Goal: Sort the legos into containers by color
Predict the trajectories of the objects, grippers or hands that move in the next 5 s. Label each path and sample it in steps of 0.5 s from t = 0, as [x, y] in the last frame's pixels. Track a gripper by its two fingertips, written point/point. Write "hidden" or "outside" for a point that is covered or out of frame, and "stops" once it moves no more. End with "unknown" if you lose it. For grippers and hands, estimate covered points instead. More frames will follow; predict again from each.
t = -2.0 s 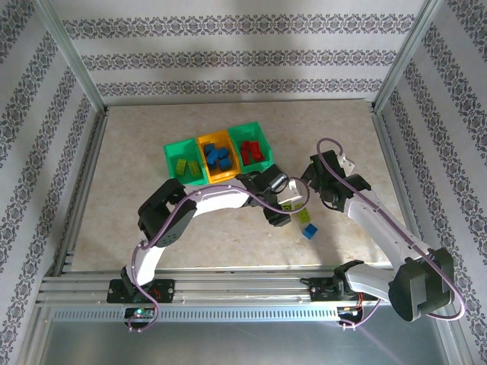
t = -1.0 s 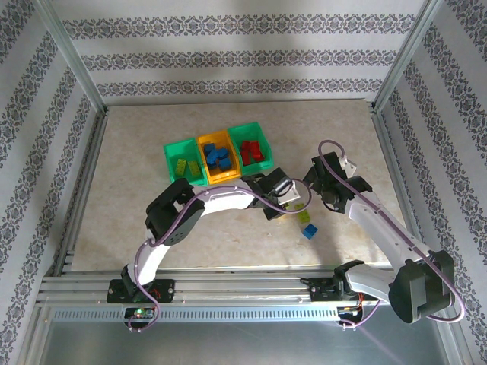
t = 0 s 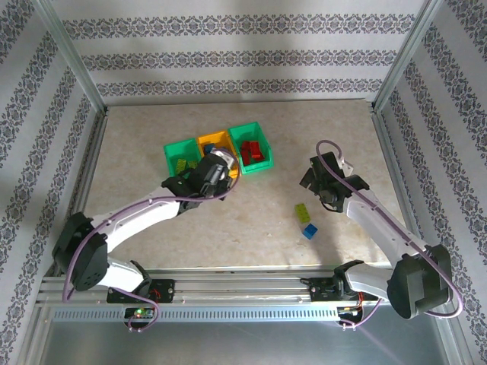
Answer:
robot's left gripper: [220, 176]/[227, 180] [190, 165]/[198, 166] [186, 163]/[194, 163] [185, 166]/[192, 166] [181, 165]/[195, 164] [184, 159]/[199, 159] [230, 176]/[252, 181] [280, 189]/[301, 204] [292, 195]/[312, 212] [290, 199]/[306, 213] [278, 206]/[292, 220]
robot's right gripper: [311, 181]/[335, 196] [308, 179]/[332, 194] [308, 179]/[332, 194] [308, 179]/[332, 194] [308, 179]/[332, 195] [308, 179]/[332, 195] [322, 182]/[346, 199] [340, 188]/[363, 207] [349, 196]/[371, 217] stops

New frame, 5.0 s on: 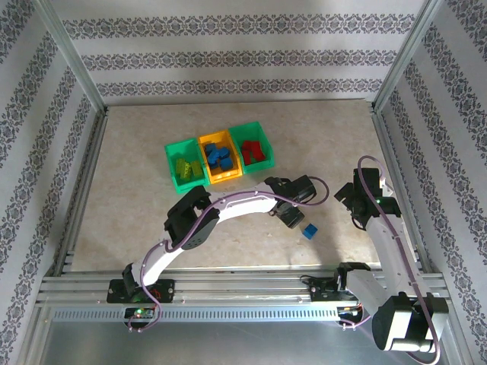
robot's left gripper: [278, 206]/[292, 220] [281, 210]/[291, 220] [283, 212]/[288, 217] [239, 188]/[245, 191] [194, 168]/[201, 169] [182, 157]/[189, 157] [182, 157]/[194, 157] [178, 152]/[191, 151] [156, 155]/[184, 151] [140, 167]/[169, 160] [137, 177]/[165, 170]
robot's right gripper: [347, 196]/[368, 217] [345, 195]/[366, 216] [343, 194]/[364, 215] [326, 197]/[350, 214] [310, 192]/[336, 204] [303, 196]/[331, 205] [307, 209]/[336, 218] [309, 217]/[337, 227] [305, 228]/[327, 236] [300, 229]/[316, 235] [298, 228]/[311, 233]

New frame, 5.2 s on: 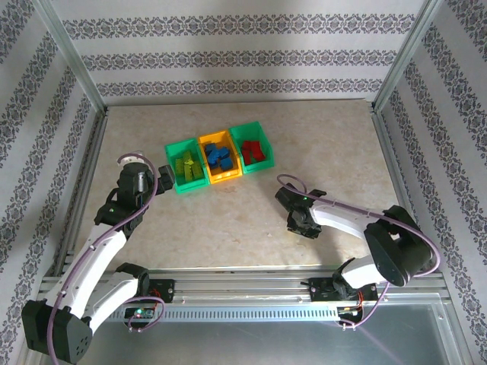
robot's left gripper: [137, 177]/[165, 169] [141, 181]/[168, 173] [143, 182]/[170, 175] [143, 182]/[170, 175] [142, 184]/[170, 177] [142, 183]/[169, 176] [153, 178]/[177, 172] [126, 175]/[152, 164] [116, 184]/[142, 174] [125, 170]/[151, 166] [132, 177]/[158, 174]
robot's right gripper: [297, 229]/[307, 232] [276, 213]/[285, 215] [237, 178]/[245, 178] [223, 165]/[231, 164] [220, 160]/[231, 158] [221, 156]/[234, 153] [237, 155]/[256, 153] [291, 161]/[321, 165] [317, 170]/[346, 175] [323, 167]/[352, 172] [327, 168]/[356, 173]

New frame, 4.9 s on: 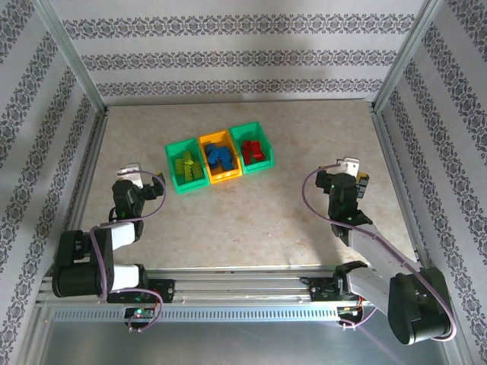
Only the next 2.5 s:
robot's left gripper: [131, 177]/[157, 174] [138, 175]/[163, 174] [143, 169]/[168, 169] [141, 167]/[167, 166] stops
robot's right gripper: [328, 168]/[357, 174] [328, 169]/[355, 174] [323, 170]/[350, 174] [319, 168]/[346, 171] [318, 164]/[344, 166] [314, 165]/[340, 165]

